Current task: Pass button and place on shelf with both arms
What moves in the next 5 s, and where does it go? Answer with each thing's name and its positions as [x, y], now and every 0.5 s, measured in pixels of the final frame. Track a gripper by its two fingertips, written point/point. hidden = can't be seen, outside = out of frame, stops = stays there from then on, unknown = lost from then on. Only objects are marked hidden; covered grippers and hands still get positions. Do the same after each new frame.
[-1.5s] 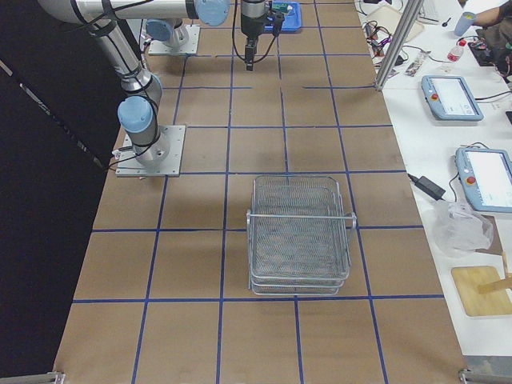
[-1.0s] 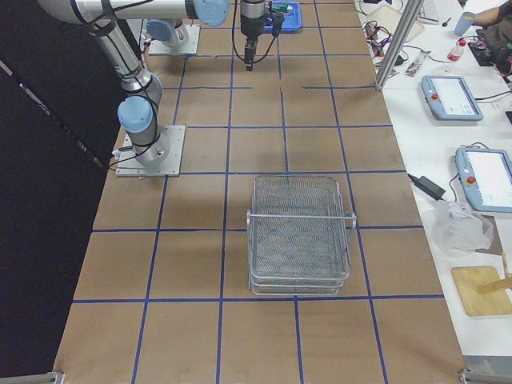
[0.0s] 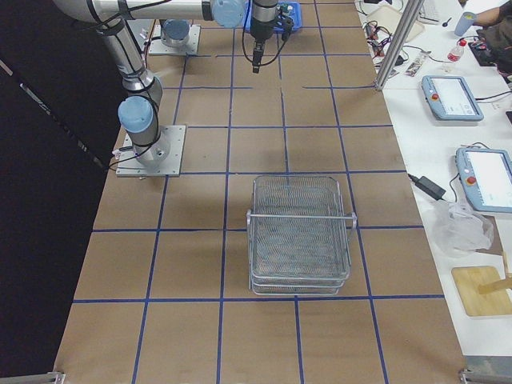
robot's left gripper: outside [271, 7]/[267, 15] [267, 16]/[263, 23] [267, 18]/[264, 24] [266, 21]/[263, 26] [266, 23]/[265, 25] [275, 15]/[272, 17] [288, 17]/[283, 18] [290, 23]/[283, 24] [285, 28]/[277, 29] [282, 33]/[274, 34]
robot's right gripper: [259, 56]/[255, 71] [259, 58]/[256, 73] [259, 58]/[255, 74] [259, 59]/[255, 74] [259, 59]/[255, 74] [258, 59]/[255, 74] [258, 59]/[255, 74] [262, 57]/[257, 73] [277, 48]/[264, 67] [291, 30]/[270, 44] [294, 25]/[271, 33]

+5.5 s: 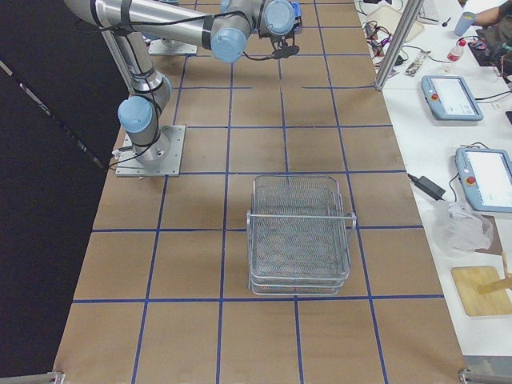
robot's left gripper: [281, 34]/[273, 36] [282, 32]/[274, 34] [284, 32]/[275, 34] [283, 32]/[275, 34] [283, 32]/[275, 34] [284, 33]/[276, 34] [284, 33]/[276, 35] [284, 33]/[276, 35] [285, 33]/[276, 35] [292, 24]/[270, 30] [292, 17]/[273, 22]
robot's right gripper: [292, 27]/[268, 33] [294, 25]/[270, 33] [296, 22]/[272, 29] [294, 25]/[270, 31] [291, 25]/[273, 30] [291, 21]/[273, 27] [290, 23]/[272, 28] [286, 24]/[275, 27] [286, 24]/[276, 26] [286, 26]/[276, 29] [291, 47]/[282, 52]

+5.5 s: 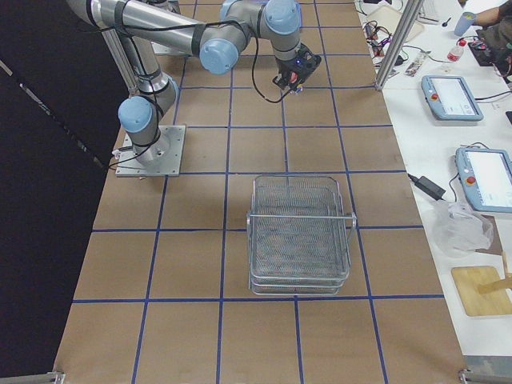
red push button: [294, 81] [294, 123] [294, 166] [294, 180] [292, 184] [289, 187] [286, 189] stops
robot's left gripper: [289, 2]/[273, 8] outside/[271, 1] outside outside outside outside outside stops
robot's right gripper: [296, 84]/[289, 92] [289, 128]/[285, 138] [291, 164]/[287, 173] [293, 175]/[289, 185] [290, 179]/[287, 189] [288, 179]/[283, 195] [286, 161]/[278, 185] [285, 110]/[282, 132] [269, 67]/[270, 84] [251, 62]/[250, 78] [254, 56]/[253, 72]

